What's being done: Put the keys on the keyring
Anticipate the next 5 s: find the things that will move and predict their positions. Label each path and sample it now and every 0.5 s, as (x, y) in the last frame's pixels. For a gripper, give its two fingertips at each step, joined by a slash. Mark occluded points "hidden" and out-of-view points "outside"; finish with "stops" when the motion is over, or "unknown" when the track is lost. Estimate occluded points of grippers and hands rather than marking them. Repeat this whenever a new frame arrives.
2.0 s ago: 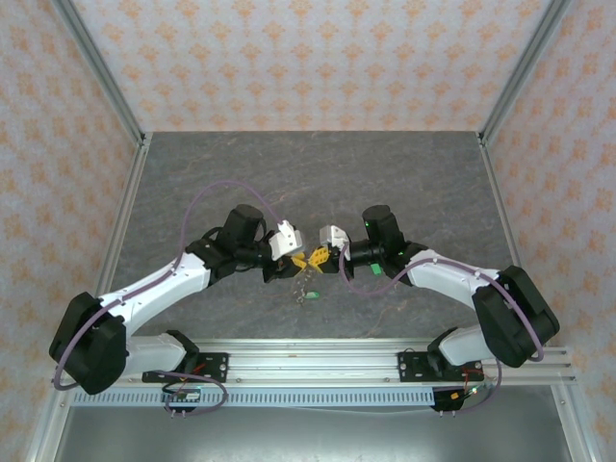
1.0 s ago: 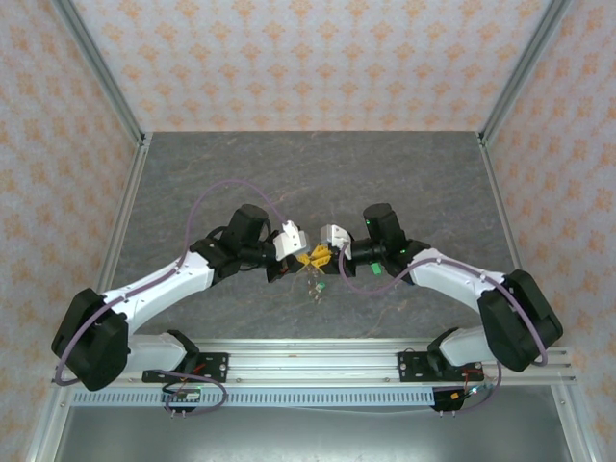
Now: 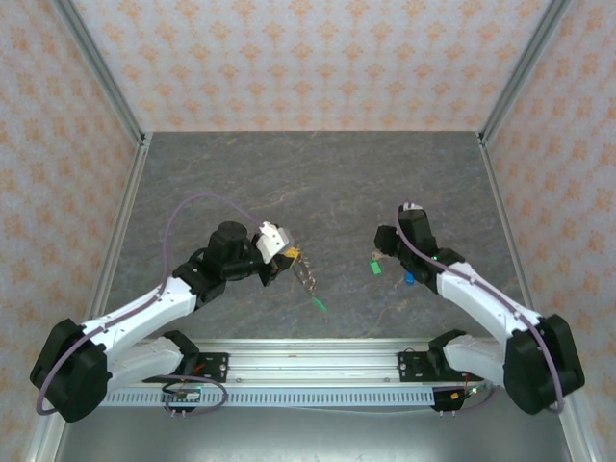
key with green tag: (375, 265) (375, 265) (375, 265) (375, 265) (375, 265) (375, 265) (374, 265) (374, 265) (372, 265) (370, 264) (362, 262)
robot's left gripper: (298, 253)/(298, 253) (297, 251)/(297, 251) (298, 254)/(298, 254) (297, 254)/(297, 254) (298, 255)/(298, 255) (298, 254)/(298, 254) (298, 254)/(298, 254) (300, 252)/(300, 252) (301, 253)/(301, 253) (301, 253)/(301, 253) (312, 262)/(312, 262)
robot's right gripper: (382, 233)/(393, 235) (367, 247)/(379, 249) (369, 256)/(378, 257) (374, 255)/(377, 255) (375, 255)/(378, 256) (373, 257)/(376, 257) (373, 258)/(375, 258) (374, 257)/(378, 258) (374, 256)/(376, 256) (376, 256)/(376, 256) (355, 251)/(355, 251)

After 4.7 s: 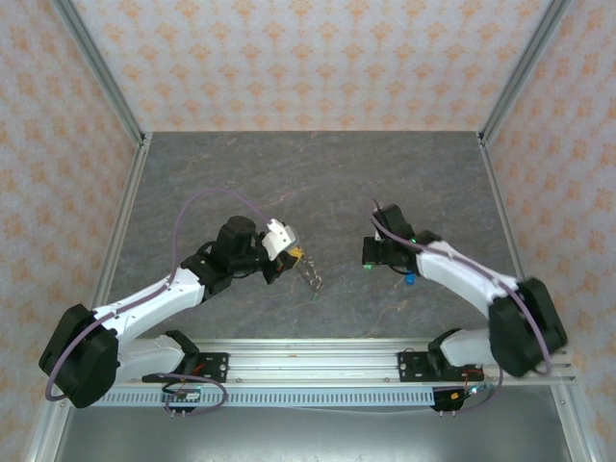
large metal keyring with small rings: (309, 271) (316, 279) (322, 287) stops
key with green tag: (316, 295) (321, 306) (327, 316) (317, 317) (318, 317) (326, 313) (325, 314) stops
key with green tag: (368, 264) (359, 261) (349, 259) (346, 265) (336, 273) (330, 276) (328, 274) (327, 273) (325, 273) (323, 270) (324, 266)
robot's left gripper: (301, 254)/(301, 254) (315, 270)/(315, 270) stops
robot's right gripper: (371, 251)/(371, 251) (350, 257)/(350, 257) (351, 253)/(351, 253) (345, 258)/(345, 258) (335, 270)/(335, 270) (327, 270)/(327, 270) (332, 266)/(332, 266) (325, 268)/(325, 268) (322, 268)/(322, 268) (320, 264)/(320, 264) (323, 258)/(323, 258)

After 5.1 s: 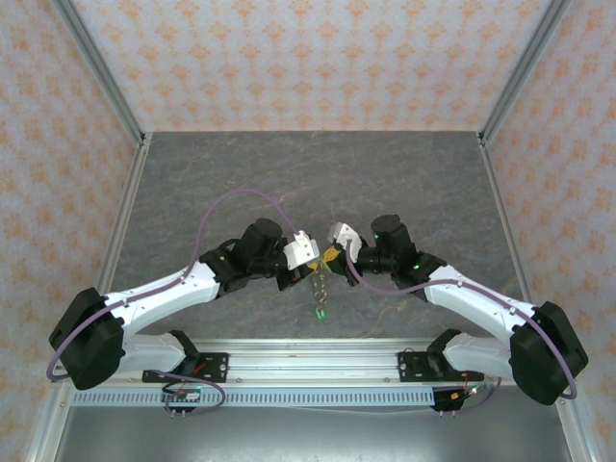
key with green tag: (321, 314) (324, 312) (328, 311) (328, 312) (327, 315) (324, 315) (316, 314) (315, 314) (322, 314) (330, 314) (336, 311)
robot's right gripper: (324, 258)/(324, 258) (326, 258)/(327, 256) (334, 255)/(338, 247) (329, 263)/(331, 257) (327, 271)/(328, 265) (325, 271)/(326, 267) (326, 270)/(326, 270) (327, 270)/(327, 270) (328, 268)/(328, 268) (335, 268)/(336, 264) (332, 262)/(333, 256)

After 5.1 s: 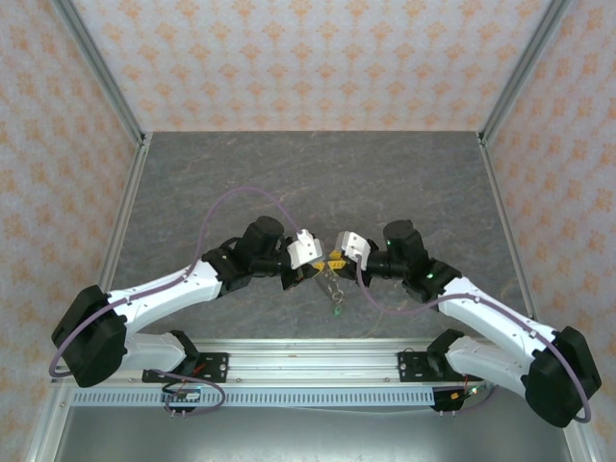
large metal keyring with small rings: (330, 284) (319, 286) (318, 287) (327, 288) (329, 287) (330, 288) (331, 291) (329, 291) (326, 292) (322, 292) (319, 291)
key with green tag: (337, 310) (318, 310) (316, 311) (328, 316) (329, 315) (330, 314) (336, 315) (332, 316) (328, 317) (325, 315) (322, 314)
robot's right gripper: (330, 263)/(332, 257) (328, 266)/(328, 264) (327, 268)/(327, 265) (327, 266)/(327, 266) (328, 265)/(328, 265) (329, 267)/(329, 265) (328, 272)/(329, 268) stops

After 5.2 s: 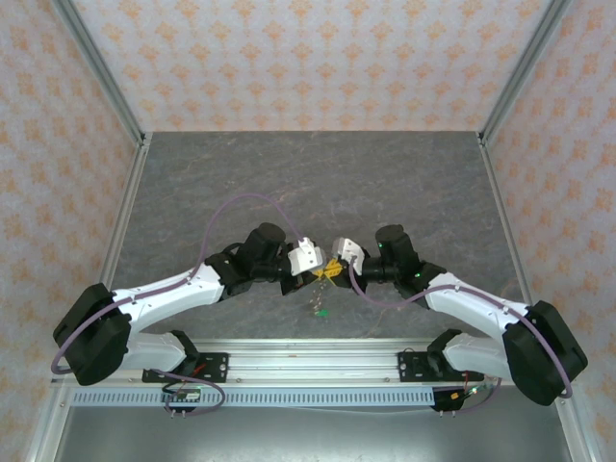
key with green tag: (321, 313) (325, 313) (328, 313) (326, 312) (322, 312) (335, 309) (326, 315) stops

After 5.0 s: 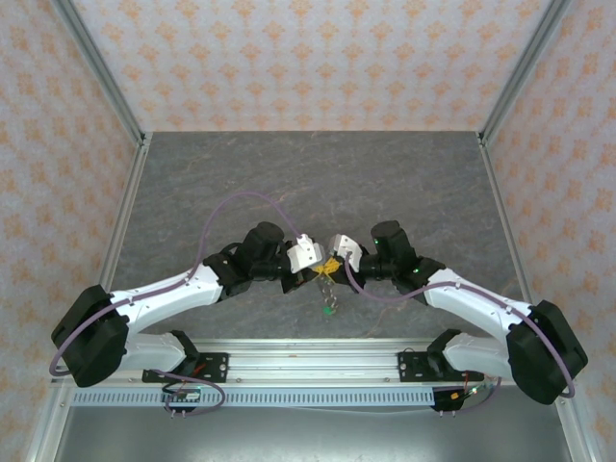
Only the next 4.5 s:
key with green tag: (328, 311) (327, 312) (326, 314) (326, 313) (327, 312) (328, 312) (329, 314) (329, 315) (323, 313) (311, 310)

